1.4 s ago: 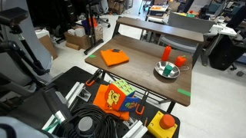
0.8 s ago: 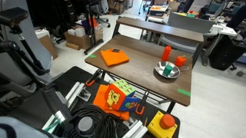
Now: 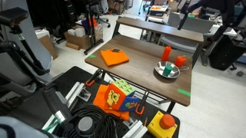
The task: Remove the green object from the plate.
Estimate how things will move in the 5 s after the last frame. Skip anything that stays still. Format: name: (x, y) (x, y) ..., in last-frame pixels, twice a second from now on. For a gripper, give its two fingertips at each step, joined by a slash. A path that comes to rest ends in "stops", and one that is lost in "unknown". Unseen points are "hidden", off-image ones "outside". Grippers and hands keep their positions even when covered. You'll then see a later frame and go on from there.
green cylinder: (167, 70) (167, 70) (167, 70) (167, 70) (167, 70) (167, 70) (168, 71) (169, 76) (171, 81) (172, 84) (170, 85)
gripper: (214, 40)/(181, 30) (199, 56)/(176, 47) (193, 65)/(173, 57) (184, 70)/(167, 62) (179, 73)/(164, 66) (173, 72)/(162, 67) (170, 72)/(164, 69) (174, 72)/(167, 69) (176, 86)/(168, 82) (174, 88)/(167, 84) (173, 91)/(163, 85)

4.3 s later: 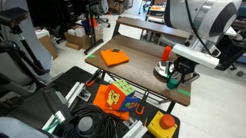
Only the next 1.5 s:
gripper: (175, 88)/(167, 83) (172, 90)/(165, 85) (180, 92)/(161, 82) unknown

